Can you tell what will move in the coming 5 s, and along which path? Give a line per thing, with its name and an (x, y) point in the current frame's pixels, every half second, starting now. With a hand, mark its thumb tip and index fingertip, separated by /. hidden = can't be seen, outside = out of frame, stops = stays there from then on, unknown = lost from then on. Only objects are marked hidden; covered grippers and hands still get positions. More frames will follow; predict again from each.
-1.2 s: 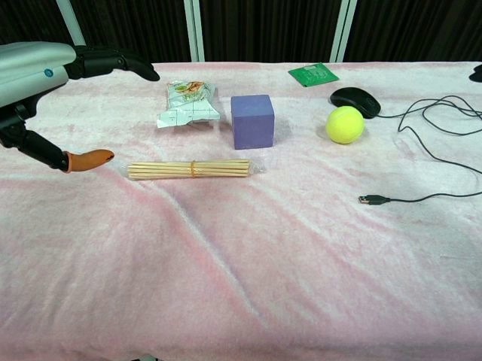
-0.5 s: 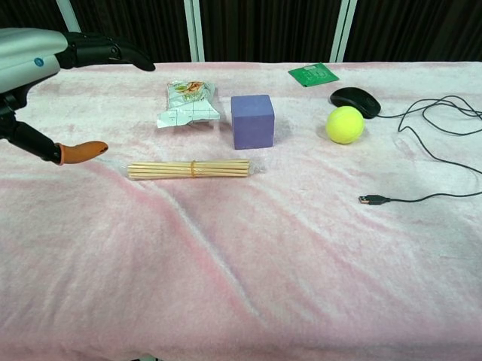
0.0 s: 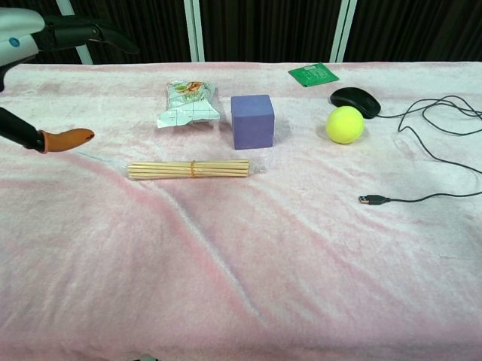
black USB plug of the mouse cable: (374, 199) (374, 199) (374, 199) (374, 199) (374, 199) (374, 199) (374, 199) (373, 199) (369, 196) (387, 138) (453, 75)
right robot hand: outside outside outside (435, 189)/(413, 152) (388, 198)/(377, 176) (377, 199)/(371, 185) (376, 202)/(371, 191) (375, 203)/(371, 194) (371, 199)/(367, 192) (391, 143)/(386, 135) (461, 88)/(455, 70)

